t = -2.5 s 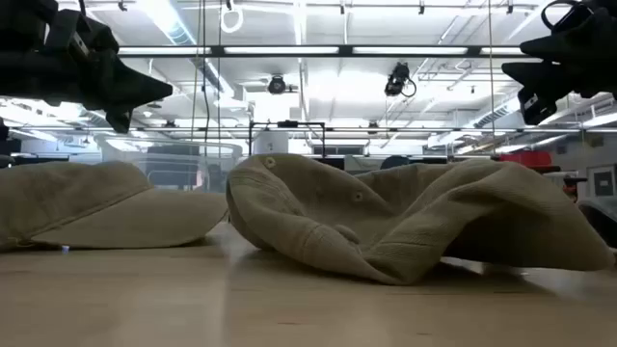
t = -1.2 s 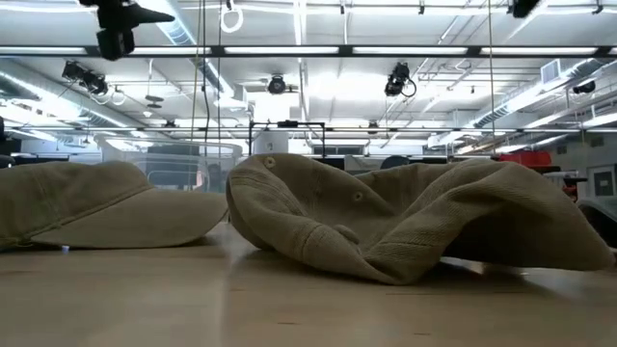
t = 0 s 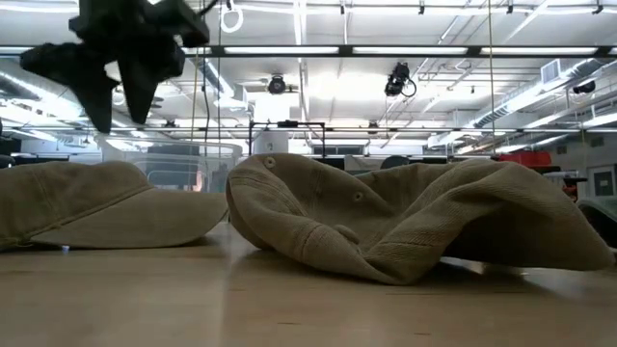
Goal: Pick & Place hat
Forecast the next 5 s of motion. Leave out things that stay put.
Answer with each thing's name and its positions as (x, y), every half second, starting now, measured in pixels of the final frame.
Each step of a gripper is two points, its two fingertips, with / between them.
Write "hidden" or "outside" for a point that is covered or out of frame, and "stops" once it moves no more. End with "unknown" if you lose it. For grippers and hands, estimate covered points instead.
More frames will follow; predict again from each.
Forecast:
tan baseball cap: (102, 205) (101, 207) (136, 143) (173, 92) (196, 78) (181, 122) (181, 171) (176, 184) stops
robot's left gripper: (106, 138)/(138, 130) (107, 193)/(139, 192) (168, 130)/(169, 129) (207, 43)/(207, 43) (204, 65)/(204, 65) (190, 114)/(190, 114) (189, 160)/(190, 160) (182, 167)/(191, 169) (200, 147)/(212, 149) (219, 112)/(229, 111) (240, 65)/(249, 54)

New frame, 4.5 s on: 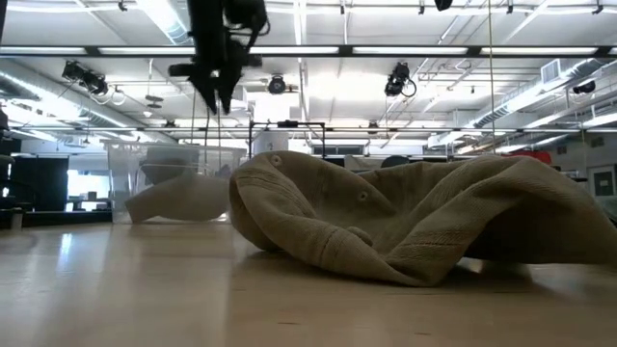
crumpled tan baseball cap: (422, 216) (422, 216) (422, 216) (408, 218) (367, 171) (307, 92) (278, 58) (292, 57) (282, 35) (279, 26) (246, 40)
robot's left gripper: (219, 112)/(229, 111) (240, 65)/(249, 54) (230, 52)/(242, 34) (230, 52)/(242, 34) (229, 50)/(241, 32) (274, 22)/outside (280, 31)/(289, 14) (280, 27)/(287, 13) (289, 22)/(296, 6) (286, 21)/(286, 19) (224, 50)/(225, 50)
robot's right gripper: outside outside (390, 69)/(381, 96) (406, 185)/(386, 195) (391, 182)/(390, 183) (320, 60)/(320, 61) (297, 6)/(297, 6) (309, 13)/(309, 13) outside outside/(294, 3) (313, 20)/(319, 42)

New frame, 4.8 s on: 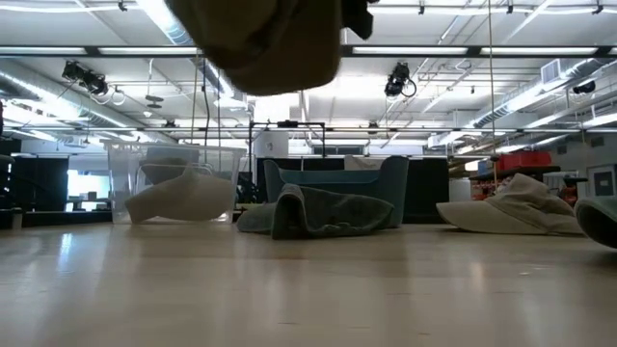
crumpled tan baseball cap: (260, 30) (224, 55) (197, 80) (190, 115) (189, 148) (191, 155) (189, 156) (189, 160) (190, 163) (191, 164) (191, 168)
robot's left gripper: (259, 40)/(259, 38) (201, 52)/(202, 53) (178, 81)/(180, 82) (165, 109)/(167, 110) (182, 145)/(187, 147) (160, 141)/(175, 147) (188, 115)/(200, 117) (211, 151)/(211, 151) (213, 182)/(213, 182) (199, 124)/(199, 124) (184, 131)/(184, 131)
robot's right gripper: (304, 18)/(308, 35) (312, 11)/(318, 35) (311, 9)/(317, 34) (311, 9)/(317, 34) (318, 16)/(323, 39) stops

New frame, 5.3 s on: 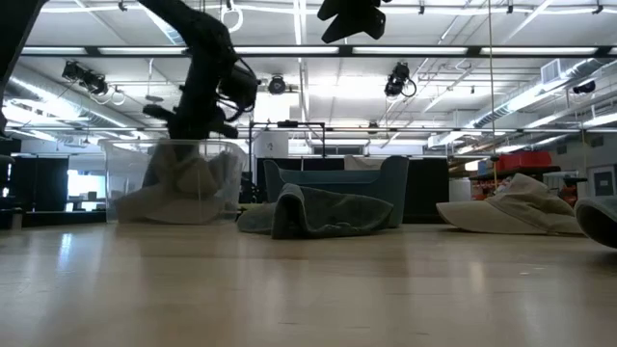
beige baseball cap: (514, 207) (514, 207) (514, 207) (514, 207) (514, 208) (515, 210) (500, 177) (439, 99) (366, 44) (342, 17) (336, 34)
robot's left gripper: (179, 164)/(179, 164) (193, 162)/(193, 162) (234, 74)/(235, 74) (251, 56)/(260, 47) (252, 55)/(262, 46) (252, 55)/(262, 46) (258, 47)/(268, 35) (275, 9)/outside (283, 15)/(292, 0) (293, 9)/outside outside
robot's right gripper: (320, 19)/(324, 41) (320, 19)/(324, 41) (390, 43)/(397, 58) (473, 111)/(489, 108) (526, 176)/(545, 166) (516, 212)/(533, 206) (512, 173)/(513, 173) (406, 52)/(406, 52) (367, 9)/(367, 9) outside (359, 5)/(362, 12)

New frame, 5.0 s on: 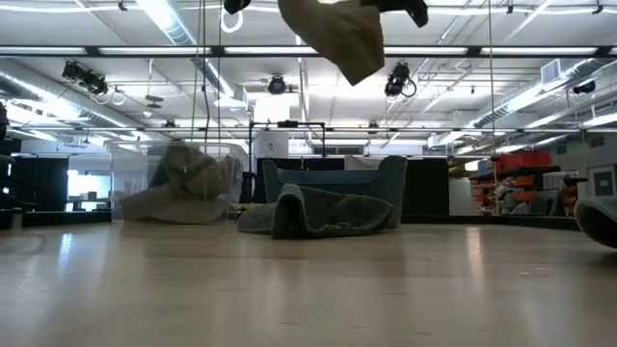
tan baseball cap: (174, 196) (174, 196) (174, 196) (176, 198) (172, 199) (166, 200) (166, 200) (167, 201) (172, 201) (167, 203) (158, 204)
crumpled tan baseball cap: (195, 173) (195, 173) (195, 174) (197, 181) (193, 182) (188, 181) (188, 180) (189, 182) (193, 181) (190, 183) (181, 187)
beige baseball cap: (336, 34) (249, 79) (179, 109) (195, 140) (192, 139) (179, 134) (162, 142) (162, 151) (169, 149) (166, 154) (158, 168)
clear plastic bin: (176, 182) (176, 182) (176, 182) (177, 182) (174, 182) (169, 181) (169, 181) (170, 181) (174, 181) (169, 181) (158, 181)
robot's left gripper: outside (228, 41)/(229, 41) (167, 71)/(168, 71) (188, 112)/(190, 112) (164, 114)/(169, 113) (157, 74)/(172, 71) (181, 92)/(182, 91) (167, 167)/(167, 167) (188, 135)/(188, 135) (158, 147)/(158, 147) (160, 176)/(160, 176)
robot's right gripper: (359, 5)/(362, 12) (366, 19)/(375, 35) stops

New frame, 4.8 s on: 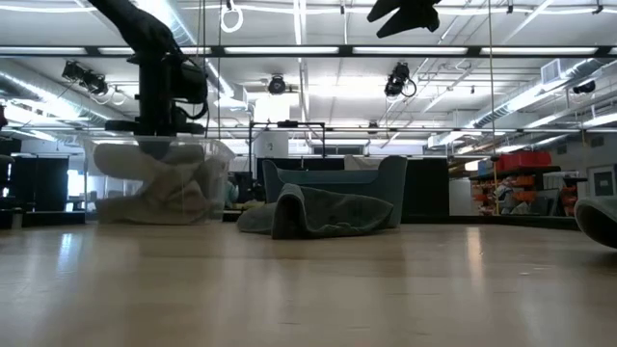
beige baseball cap: (152, 165) (165, 169) (167, 161) stops
dark green baseball cap: (316, 213) (316, 213) (316, 213) (316, 213) (316, 213) (326, 202) (336, 183) (345, 163) (343, 172) (345, 181) (347, 182)
robot's left gripper: (155, 170)/(155, 170) (169, 162)/(169, 162) (221, 73)/(221, 73) (250, 46)/(256, 39) (258, 36)/(265, 26) stops
robot's right gripper: (367, 21)/(376, 36) (367, 21)/(376, 36) (375, 12)/(378, 35) (340, 94)/(336, 102) (303, 198)/(299, 188) (316, 203)/(316, 202) (326, 87)/(326, 87) (335, 118)/(335, 118) (341, 159)/(341, 159) (353, 172)/(352, 168) (342, 143)/(340, 138)

